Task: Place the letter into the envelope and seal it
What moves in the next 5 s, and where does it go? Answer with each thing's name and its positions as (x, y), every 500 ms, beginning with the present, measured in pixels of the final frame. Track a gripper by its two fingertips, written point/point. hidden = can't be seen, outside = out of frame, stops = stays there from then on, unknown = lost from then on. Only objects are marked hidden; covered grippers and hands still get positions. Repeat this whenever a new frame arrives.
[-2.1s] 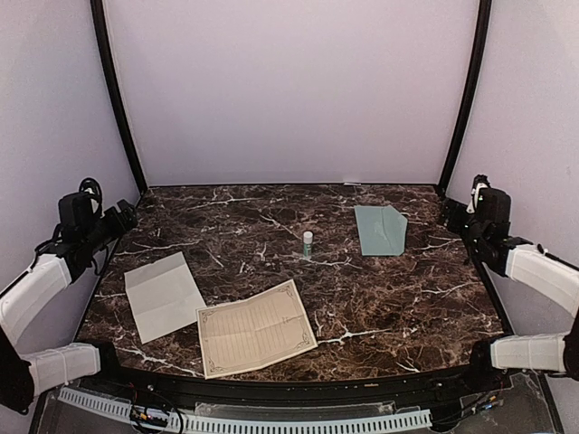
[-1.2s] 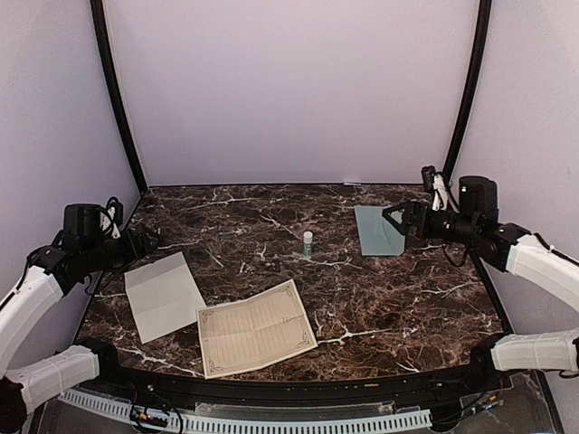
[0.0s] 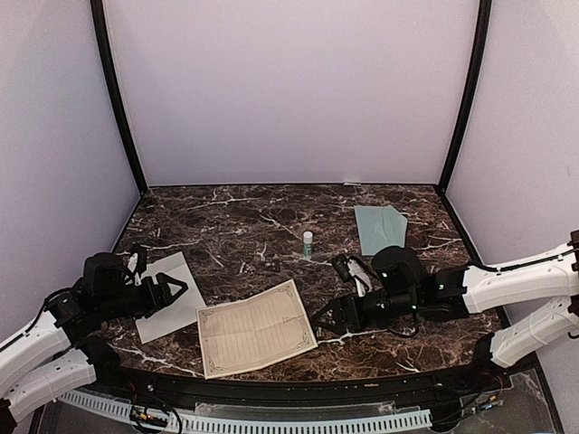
cream letter with ornate border: (254, 331) (254, 331) (254, 331) (254, 331) (259, 321) (279, 287) (310, 234) (286, 252) (283, 277) stops
robot's left gripper: (171, 297)/(187, 286) (177, 303)/(191, 292) (178, 303)/(192, 292) (178, 302)/(192, 290) (178, 301)/(192, 289) (192, 231)/(213, 223) (209, 194)/(229, 198) (227, 206)/(236, 222) (255, 242)/(255, 263) stops
robot's right gripper: (313, 321)/(334, 312) (303, 325)/(320, 320) (298, 323)/(311, 321) (296, 325)/(306, 325) (296, 324)/(297, 324) (307, 263)/(307, 263) (330, 226)/(330, 226) (314, 239)/(314, 239) (316, 258)/(316, 258) (323, 256)/(323, 256) (329, 257)/(329, 257)

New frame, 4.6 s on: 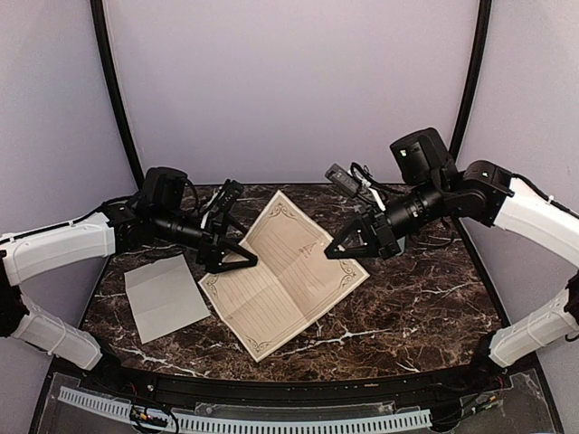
cream letter with ornate border: (282, 276) (287, 278) (285, 284) (285, 281) (284, 277) (283, 244) (281, 204) (280, 197) (286, 199) (292, 194) (292, 203)
robot's left gripper: (255, 240)/(256, 262) (257, 247)/(253, 263) (259, 252)/(256, 261) (259, 254)/(257, 258) (258, 256)/(257, 258) (253, 238)/(253, 239) (240, 179)/(240, 180) (240, 190)/(239, 190) (247, 198)/(246, 201) (254, 203)/(250, 209) (253, 208)/(253, 209)
robot's right gripper: (327, 254)/(327, 254) (329, 257)/(329, 257) (328, 261)/(328, 261) (330, 261)/(330, 261) (329, 254)/(329, 254) (332, 235)/(341, 220) (336, 217)/(348, 205) (316, 219)/(320, 212) (319, 205)/(319, 205) (335, 190)/(335, 190) (339, 196)/(352, 186)

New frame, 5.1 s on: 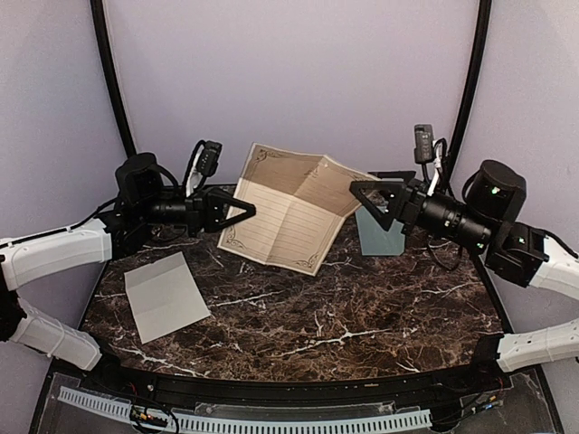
cream letter with ornate border: (291, 207) (286, 228) (277, 232) (280, 243) (284, 261) (286, 260) (295, 242) (303, 210) (287, 193) (282, 192) (286, 207)
robot's left gripper: (254, 209)/(254, 210) (254, 209)/(254, 209) (257, 213)/(257, 213) (265, 227)/(265, 227) (270, 235)/(269, 236) (271, 237)/(271, 237) (256, 201)/(253, 218) (230, 174)/(232, 191) (262, 204)/(253, 223) (264, 215)/(258, 223) (260, 219)/(260, 220)
robot's right gripper: (352, 185)/(367, 176) (374, 150)/(391, 144) (311, 213)/(326, 199) (303, 218)/(309, 206) (292, 241)/(294, 234) (297, 247)/(297, 247) (316, 225)/(316, 225) (320, 202)/(320, 202) (315, 184)/(315, 184) (311, 186)/(311, 186) (309, 191)/(312, 186)

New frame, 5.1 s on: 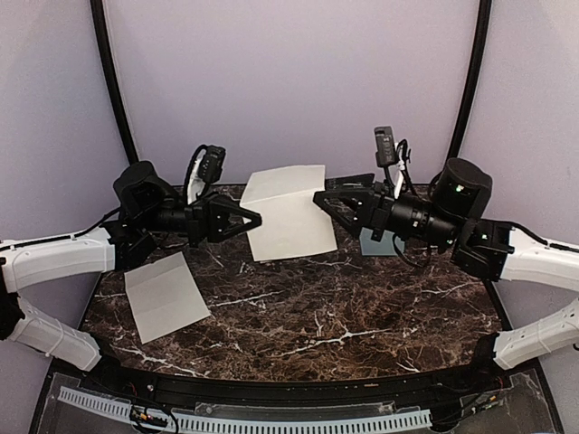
cream letter with ornate border: (288, 213) (295, 227) (303, 243) (304, 251) (308, 248) (305, 256) (300, 265) stops
robot's left gripper: (261, 219)/(260, 220) (268, 226)/(268, 227) (277, 239)/(277, 239) (277, 241)/(277, 242) (276, 225)/(272, 240) (272, 219)/(270, 244) (279, 244)/(278, 251) (279, 245)/(279, 245) (279, 243)/(279, 244) (280, 241)/(277, 249) (280, 241)/(278, 249)
robot's right gripper: (315, 196)/(325, 184) (343, 164)/(356, 149) (298, 222)/(305, 210) (302, 235)/(305, 228) (308, 231)/(308, 231) (302, 244)/(302, 244) (298, 252)/(298, 252) (310, 252)/(314, 240) (317, 234)/(319, 229) (314, 236)/(314, 236) (314, 237)/(314, 237)

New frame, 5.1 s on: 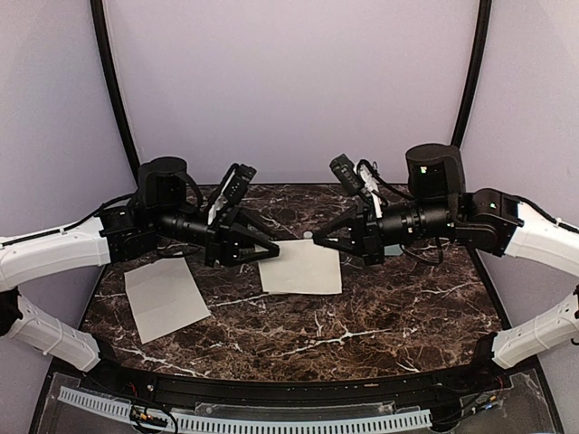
cream letter with ornate border: (299, 267) (298, 273) (298, 275) (270, 244) (245, 220) (245, 208) (245, 206) (239, 198) (226, 187) (217, 189) (214, 198)
light blue envelope: (380, 231) (380, 231) (380, 231) (380, 231) (380, 231) (380, 230) (380, 230) (382, 230) (362, 264) (325, 300) (292, 314)
robot's left gripper: (281, 241)/(278, 251) (285, 254)/(284, 260) (286, 256)/(286, 257) (256, 231)/(256, 231) (229, 209)/(230, 209) (231, 197)/(231, 197) (231, 195)/(231, 195) (222, 187)/(223, 186) (209, 176)/(209, 176) (197, 180)/(197, 179) (195, 187)/(195, 187)
robot's right gripper: (314, 238)/(314, 238) (311, 245)/(311, 245) (309, 244)/(314, 236) (349, 172)/(378, 173) (398, 212)/(420, 220) (397, 231)/(410, 235) (399, 235)/(399, 235) (405, 224)/(405, 224) (380, 259)/(380, 259) (341, 300)/(341, 300) (305, 309)/(310, 312)

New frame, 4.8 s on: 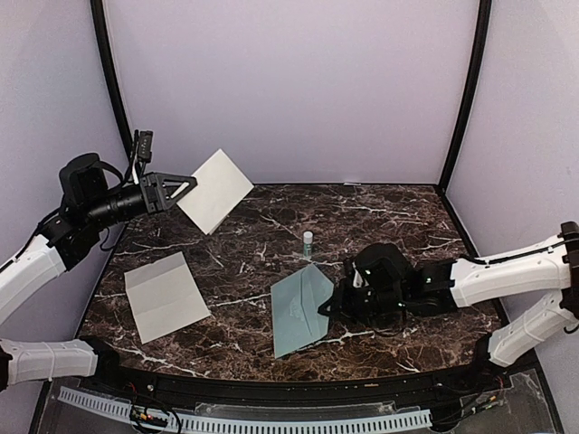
cream letter with ornate border: (214, 192) (213, 204) (212, 198) (234, 182) (235, 174) (238, 172) (261, 187) (306, 271) (311, 302) (314, 310) (313, 316)
light blue envelope: (301, 310) (284, 317) stops
robot's left gripper: (195, 182)/(195, 182) (194, 199)/(194, 199) (188, 192)/(188, 191) (210, 177)/(210, 177) (209, 169)/(209, 169) (209, 168)/(209, 167) (218, 214)/(223, 199) (219, 283)/(231, 276) (228, 304)/(237, 300) (238, 310)/(246, 307) (245, 320)/(252, 317)
robot's right gripper: (320, 310)/(320, 310) (300, 301)/(324, 314) (266, 230)/(291, 241) (240, 202)/(255, 210) (235, 194)/(247, 201) (235, 187)/(237, 189) (262, 187)/(262, 187) (314, 286)/(314, 286) (314, 314)/(314, 314) (318, 317)/(318, 317) (323, 325)/(323, 325)

